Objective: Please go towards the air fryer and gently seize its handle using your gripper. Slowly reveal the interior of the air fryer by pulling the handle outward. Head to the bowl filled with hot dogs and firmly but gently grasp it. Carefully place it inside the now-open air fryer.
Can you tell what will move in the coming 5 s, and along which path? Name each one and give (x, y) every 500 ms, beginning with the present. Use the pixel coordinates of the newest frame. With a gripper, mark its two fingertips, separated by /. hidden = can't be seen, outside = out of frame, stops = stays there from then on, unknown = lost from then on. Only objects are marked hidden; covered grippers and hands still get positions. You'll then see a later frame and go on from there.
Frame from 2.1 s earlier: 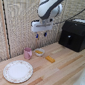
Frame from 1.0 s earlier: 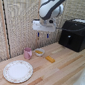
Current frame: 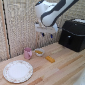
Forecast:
gripper: (51, 37)/(44, 36) (54, 38)/(47, 36) (56, 38)/(50, 36) (59, 37)/(53, 35) (62, 37)/(56, 35) (65, 38)/(60, 35) (68, 39)/(63, 36) (71, 40)/(66, 37) (71, 41)/(66, 39) (70, 40)/(67, 39) (70, 41)/(67, 40)

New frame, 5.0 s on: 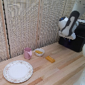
black air fryer drawer: (72, 40) (71, 41) (69, 42) (67, 45) (66, 45) stops
gripper: (70, 41)/(67, 40) (68, 42)/(65, 41) (65, 43)/(62, 43) (62, 47)/(59, 46) (61, 49)/(57, 47) (61, 43)/(54, 42) (56, 42)/(48, 41) (52, 42)/(44, 42) (50, 45)/(43, 45) (49, 47)/(42, 47) (49, 50)/(42, 50)

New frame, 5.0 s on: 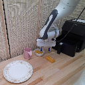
small white bowl: (40, 52) (40, 52) (40, 52) (41, 50) (44, 43) (47, 35) (52, 31) (59, 30) (63, 34) (64, 38) (64, 42)
yellow-brown hot dog: (39, 52) (39, 52) (39, 52) (40, 50) (43, 42) (46, 33) (51, 30) (58, 29) (62, 33) (63, 37) (63, 41)
gripper: (49, 50)/(42, 50) (50, 52)/(43, 52) (48, 54)/(44, 54) (46, 51)/(45, 51) (48, 43)/(48, 43) (51, 35)/(51, 35) (57, 30)/(57, 30) (65, 30)/(64, 30) (68, 35)/(68, 35) (70, 40)/(70, 40) (69, 45)/(69, 44)

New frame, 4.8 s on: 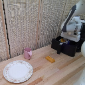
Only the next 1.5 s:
small white bowl: (64, 41) (64, 43) stops
yellow-brown hot dog: (63, 40) (64, 42) (63, 43) (63, 43)
gripper: (69, 43)/(69, 43) (69, 44)/(69, 44) (71, 43)/(67, 42) (72, 39)/(65, 37)

